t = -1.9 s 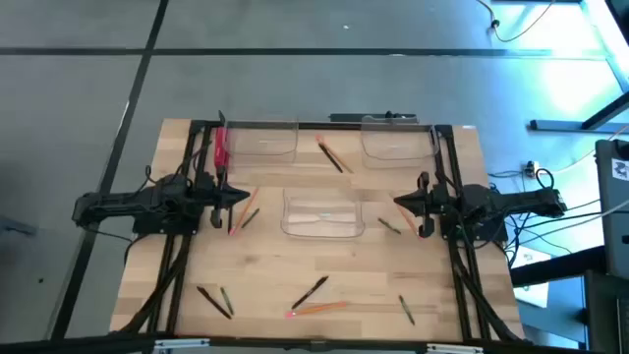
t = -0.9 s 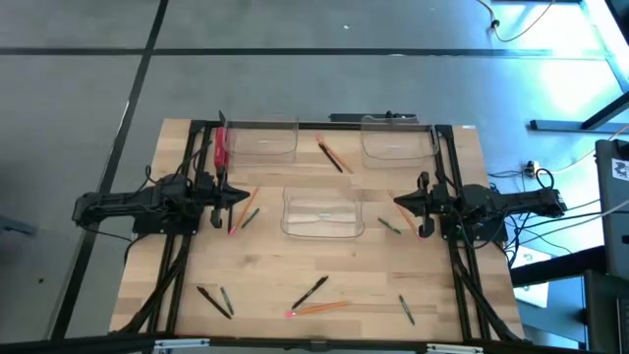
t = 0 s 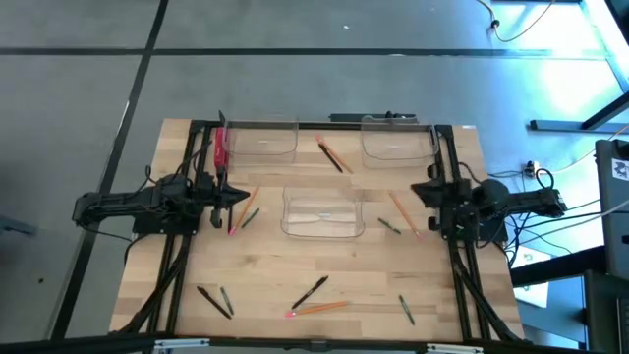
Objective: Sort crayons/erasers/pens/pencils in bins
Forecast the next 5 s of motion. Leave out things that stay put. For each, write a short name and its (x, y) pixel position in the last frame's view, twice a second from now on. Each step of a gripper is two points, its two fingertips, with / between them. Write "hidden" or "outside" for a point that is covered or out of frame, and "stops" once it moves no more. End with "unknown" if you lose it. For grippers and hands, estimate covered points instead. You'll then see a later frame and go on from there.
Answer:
robot's left gripper: (250, 196)/(250, 196) (250, 196)/(250, 196) (250, 195)/(250, 195) (237, 174)/(237, 174) (259, 167)/(259, 167) (275, 169)/(275, 169) (278, 174)/(278, 174) (281, 173)/(281, 173) (283, 167)/(283, 167) stops
robot's right gripper: (414, 185)/(414, 185) (418, 164)/(418, 164) (392, 166)/(392, 166) (402, 178)/(402, 178) (415, 195)/(416, 195) (409, 205)/(415, 201) (416, 234)/(425, 228) (419, 240)/(427, 235) stops

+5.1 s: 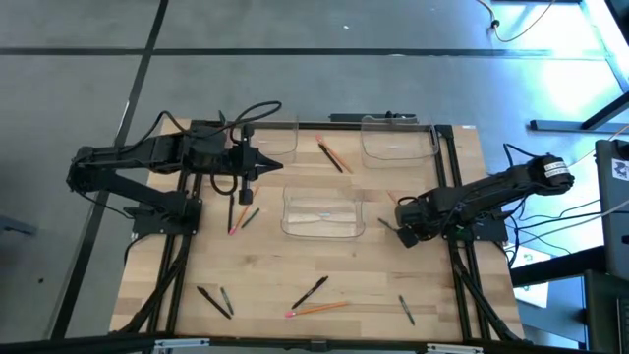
orange pencil with pink eraser: (405, 215) (400, 212) (397, 201) (396, 166) (396, 139) (395, 132) (393, 137) (391, 143) stops
robot's right gripper: (420, 237)/(422, 236) (412, 236)/(413, 235) (413, 224)/(415, 223) (416, 190)/(418, 189) (420, 151)/(421, 149) (417, 150)/(418, 149) (415, 155)/(416, 154) (412, 157)/(416, 152) (411, 147)/(415, 140) (397, 174)/(399, 166) (385, 218)/(385, 210)

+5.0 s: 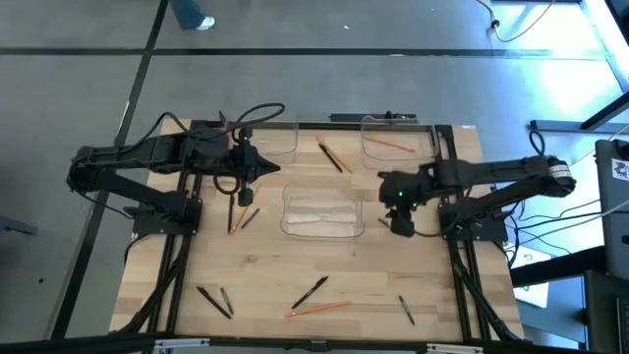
robot's right gripper: (385, 218)/(385, 210) (387, 228)/(389, 220) (388, 227)/(390, 220) (387, 226)/(390, 219) (390, 222)/(391, 220) (390, 223)/(390, 221) (383, 223)/(383, 222) (385, 221)/(386, 220) (393, 225)/(394, 223) stops

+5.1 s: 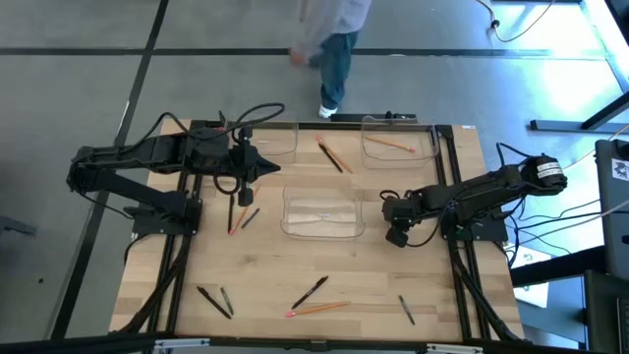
dark green crayon: hidden hidden hidden hidden hidden (364, 196) (350, 203) (337, 211) stops
robot's left gripper: (280, 169)/(280, 169) (280, 169)/(280, 169) (280, 169)/(280, 169) (280, 169)/(280, 169) (280, 169)/(280, 169) (280, 169)/(280, 169) (280, 169)/(280, 169) (277, 171)/(277, 171) (277, 172)/(277, 172) (272, 167)/(272, 167) (249, 175)/(249, 175)
robot's right gripper: (395, 224)/(395, 223) (393, 223)/(394, 222) (389, 223)/(389, 222) (387, 221)/(388, 219) (383, 214)/(384, 212) (358, 196)/(359, 194) (332, 203)/(332, 202) (332, 212)/(332, 210) (332, 212)/(332, 209) (324, 210)/(325, 203) (313, 192)/(313, 185)

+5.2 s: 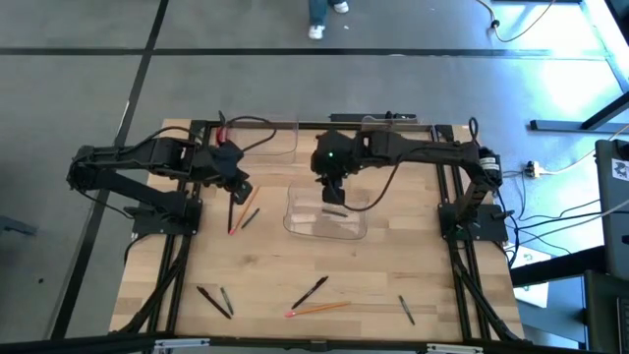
black pen: (231, 213) (231, 213) (231, 213) (231, 213) (231, 213) (231, 213) (230, 213) (230, 214) (230, 214) (232, 213) (244, 202)
robot's left gripper: (248, 177)/(248, 177) (235, 184)/(240, 186) (228, 197)/(234, 198) (230, 203)/(235, 203) (228, 201)/(234, 201) (229, 197)/(234, 197) (230, 199)/(235, 199) (232, 200)/(234, 200) (232, 200)/(233, 200) (236, 198)/(237, 198) (246, 188)/(247, 188)
robot's right gripper: (317, 181)/(317, 173) (321, 172)/(321, 165) (331, 166)/(331, 158) (336, 164)/(336, 156) stops

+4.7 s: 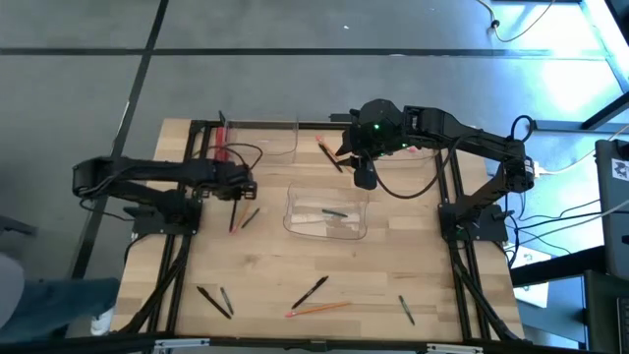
black pen: (234, 211) (251, 195) (257, 157) (251, 132) (252, 136) (253, 143) stops
robot's left gripper: (238, 195)/(239, 195) (255, 179)/(256, 179) (263, 144)/(264, 145) (259, 117)/(259, 118) (264, 130)/(265, 130) (265, 138)/(266, 139) (265, 139)/(266, 141) (265, 137)/(267, 140) (263, 154)/(265, 157) (244, 209)/(247, 211) (244, 226)/(247, 228)

